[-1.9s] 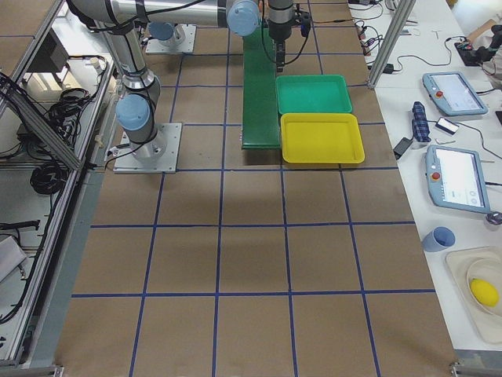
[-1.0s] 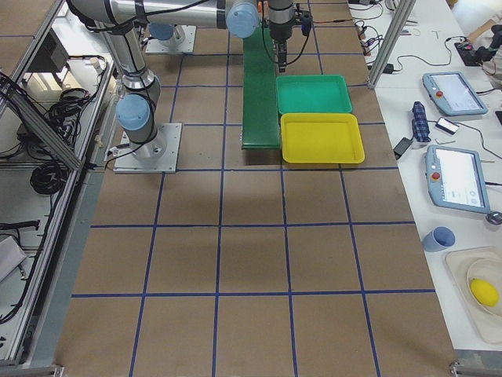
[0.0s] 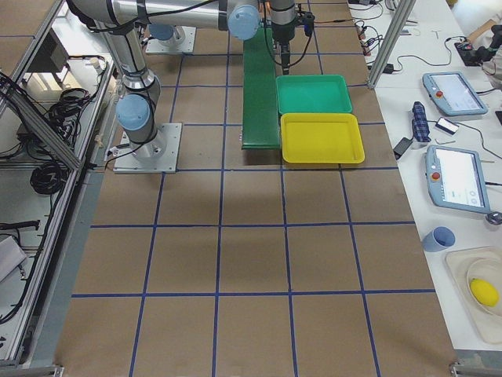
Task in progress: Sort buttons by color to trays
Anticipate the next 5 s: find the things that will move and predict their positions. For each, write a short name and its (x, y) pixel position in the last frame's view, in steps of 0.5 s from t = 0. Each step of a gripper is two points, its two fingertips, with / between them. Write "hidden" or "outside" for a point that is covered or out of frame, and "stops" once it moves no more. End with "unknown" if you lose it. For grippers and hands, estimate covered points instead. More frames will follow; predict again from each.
robot's left gripper: outside outside outside outside outside outside outside/(279, 6) outside/(278, 7) stops

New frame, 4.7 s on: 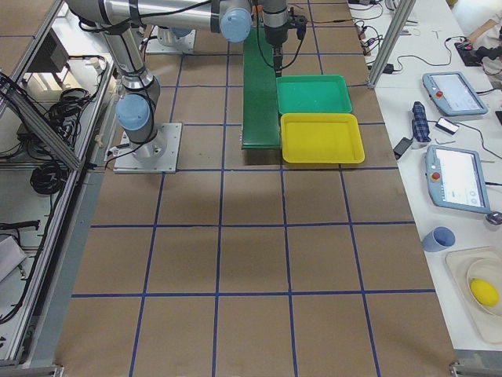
robot's left gripper: outside/(275, 8) (272, 0)/(275, 9) (271, 2)/(274, 11) (271, 3)/(273, 12) outside/(273, 7) outside/(276, 7) (270, 14)/(267, 22) (265, 21)/(262, 29) (264, 23)/(261, 32) (264, 21)/(260, 30) outside/(268, 6)
robot's right gripper: (278, 60)/(279, 76) (279, 61)/(280, 77) (280, 67)/(281, 82) (279, 67)/(280, 82) (281, 67)/(282, 82) (282, 64)/(283, 79) (279, 56)/(280, 72) (264, 46)/(265, 63) (255, 42)/(256, 59) (255, 46)/(257, 63) (255, 47)/(257, 64)

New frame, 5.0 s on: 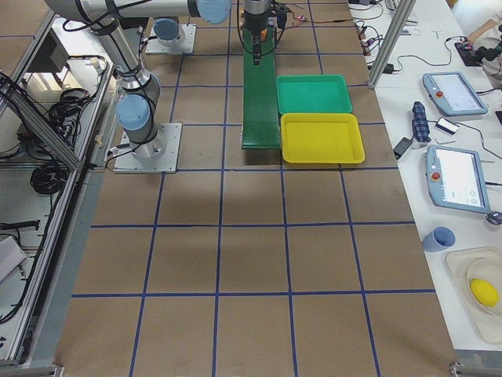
orange cylinder with white print: (261, 35) (261, 37) (261, 39) (261, 41) (261, 43) (261, 45) (261, 47) (261, 50) (261, 52) (261, 54) (261, 57)
robot's left gripper: outside/(268, 8) outside outside outside/(263, 3) outside/(261, 5) (262, 0)/(261, 7) (260, 2)/(260, 9) (257, 2)/(256, 9) (254, 4)/(254, 10) outside/(259, 4) outside/(267, 4)
robot's right gripper: (255, 47)/(257, 64) (257, 47)/(258, 64) (261, 49)/(263, 65) (263, 50)/(265, 66) (263, 52)/(265, 68) (262, 52)/(265, 69) stops

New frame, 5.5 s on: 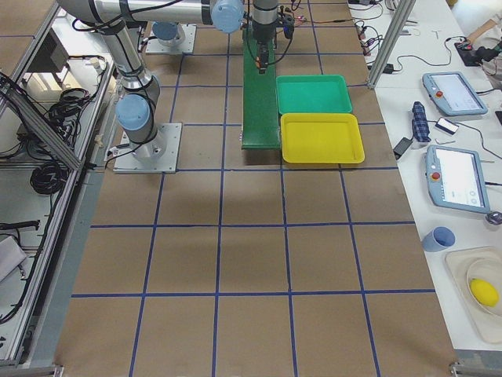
orange cylinder with white print: (260, 60) (260, 62) (260, 65) (260, 67) (261, 70) (262, 72) (262, 74) (262, 76) (262, 79) (262, 81) (260, 84)
robot's left gripper: (269, 13)/(267, 21) (266, 25)/(265, 33) (264, 27)/(262, 35) (264, 19)/(262, 28) outside/(265, 6) outside/(257, 5) (256, 7)/(250, 14) (254, 12)/(248, 17) (253, 15)/(248, 19) (252, 11)/(250, 13) (260, 1)/(259, 4)

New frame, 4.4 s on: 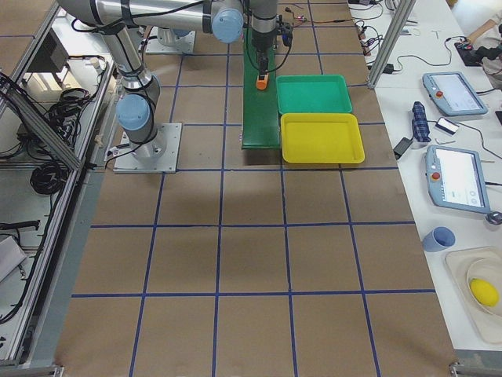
orange cylinder with white print: (262, 81) (261, 83) (259, 85) (259, 88) (259, 90) (259, 93) (260, 96) (260, 98) (260, 101) (260, 104) (260, 107)
plain orange cylinder: hidden hidden (259, 50) (259, 51) (259, 54) (259, 56) (259, 58) (259, 61) (260, 63) (260, 65) (260, 67)
robot's left gripper: (252, 13)/(249, 15) (258, 1)/(257, 4) (263, 11)/(265, 14) (265, 21)/(266, 24) (268, 27)/(269, 31) (269, 18)/(272, 26) (269, 2)/(270, 10) (257, 7)/(257, 14) (249, 17)/(248, 23) (246, 22)/(245, 27) (246, 25)/(245, 27)
robot's right gripper: (259, 63)/(262, 79) (259, 63)/(262, 79) (260, 62)/(263, 78) (260, 60)/(263, 76) (259, 56)/(261, 72) (259, 51)/(262, 67) (263, 52)/(266, 68) (267, 54)/(270, 70) (271, 58)/(274, 74) stops

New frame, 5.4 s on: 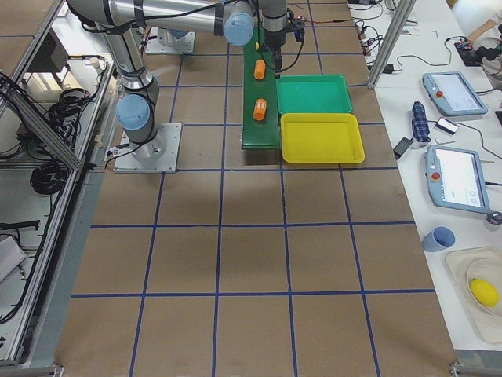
orange cylinder with white print: (260, 109) (260, 112) (260, 115) (260, 118) (260, 121) (260, 124) (260, 127) (260, 130) (261, 133) (261, 136) (261, 139)
plain orange cylinder: (260, 69) (260, 72) (260, 74) (260, 77) (260, 79) (260, 82) (260, 85) (260, 87) (260, 89) stops
yellow push button: (262, 46) (262, 49) (263, 51) hidden hidden hidden hidden hidden (264, 64) stops
robot's left gripper: (252, 16)/(251, 18) (263, 9)/(263, 12) (262, 20)/(263, 23) (261, 26)/(261, 29) (260, 22)/(261, 30) (267, 4)/(268, 13) (265, 2)/(266, 9) (262, 13)/(263, 18) (262, 16)/(262, 21) (261, 20)/(261, 24) (262, 16)/(262, 19)
robot's right gripper: (274, 61)/(278, 77) (279, 63)/(282, 79) (280, 65)/(283, 81) (282, 69)/(284, 85) (283, 73)/(285, 89) (286, 77)/(289, 92) (287, 76)/(289, 91) (284, 72)/(288, 86) (274, 59)/(278, 72) (270, 57)/(273, 69) (274, 55)/(277, 66)

